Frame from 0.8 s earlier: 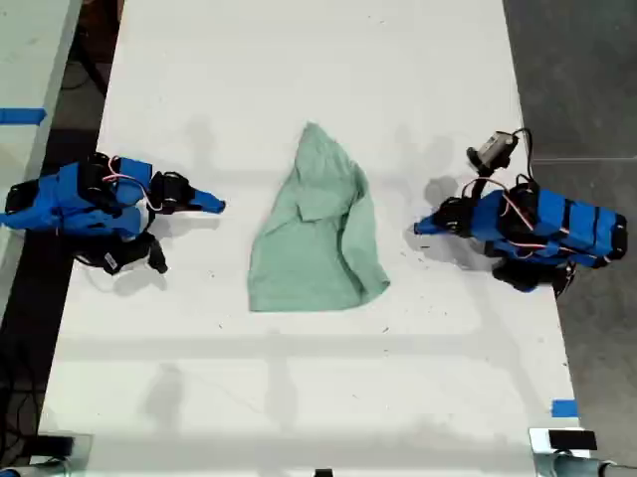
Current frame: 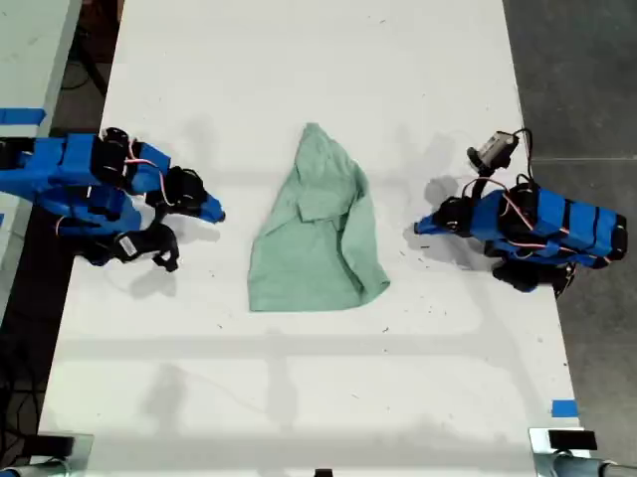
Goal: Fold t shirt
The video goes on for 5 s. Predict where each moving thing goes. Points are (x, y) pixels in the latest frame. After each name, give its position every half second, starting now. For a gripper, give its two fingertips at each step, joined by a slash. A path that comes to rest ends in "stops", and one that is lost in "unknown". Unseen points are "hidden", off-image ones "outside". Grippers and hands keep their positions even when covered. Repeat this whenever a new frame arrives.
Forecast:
green t-shirt: (317, 235) (317, 235) (318, 234) (318, 233) (324, 230) (328, 229) (327, 230) (332, 234) (338, 237) stops
robot's left gripper: (222, 219)/(222, 219) (241, 260)/(258, 258) (253, 267)/(254, 267) (272, 254)/(272, 254) (312, 240)/(317, 240) (326, 233)/(338, 232) (290, 188)/(290, 188) (222, 207)/(222, 207) (226, 217)/(227, 216) stops

